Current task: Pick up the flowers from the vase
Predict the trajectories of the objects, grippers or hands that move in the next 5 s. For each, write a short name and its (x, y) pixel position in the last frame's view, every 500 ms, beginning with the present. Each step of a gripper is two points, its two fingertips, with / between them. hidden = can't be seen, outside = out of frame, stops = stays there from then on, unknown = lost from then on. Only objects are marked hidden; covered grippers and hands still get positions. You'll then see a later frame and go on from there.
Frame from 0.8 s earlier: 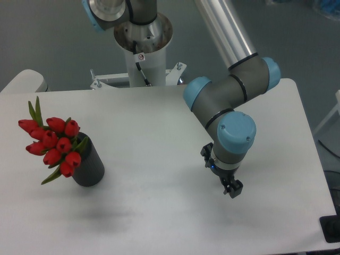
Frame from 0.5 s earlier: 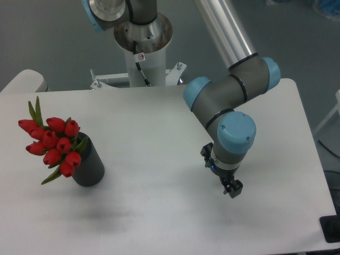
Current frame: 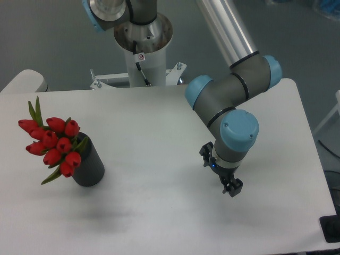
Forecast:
red tulip bouquet: (56, 146) (56, 146) (56, 146) (56, 146) (56, 146) (56, 146) (56, 146) (55, 146) (52, 144) (50, 142) (52, 136)
gripper: (226, 190)/(208, 166) (211, 187)/(194, 162) (186, 180)/(168, 155) (160, 175)/(141, 150) (136, 170)/(116, 143) (104, 157)/(86, 129) (81, 156)/(66, 126) (69, 159)/(55, 128) (60, 155)/(52, 136) (56, 147)/(56, 147) (53, 142)/(52, 142)

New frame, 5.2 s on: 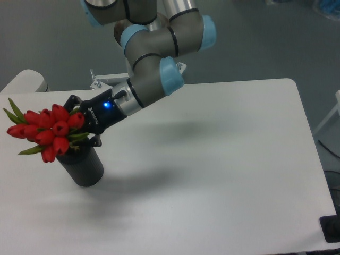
red tulip bouquet: (53, 133) (63, 127) (74, 121) (97, 131) (130, 151) (163, 172) (185, 186) (196, 190) (204, 192) (210, 197) (212, 197)
gripper: (52, 139)/(52, 138) (56, 133)/(56, 131) (62, 131)/(61, 130) (83, 128)/(82, 126) (117, 147)/(116, 146) (161, 182)/(160, 181) (183, 186)/(182, 186) (197, 188)/(196, 187) (207, 187)/(207, 187) (211, 196)/(210, 195) (215, 195)/(215, 195)

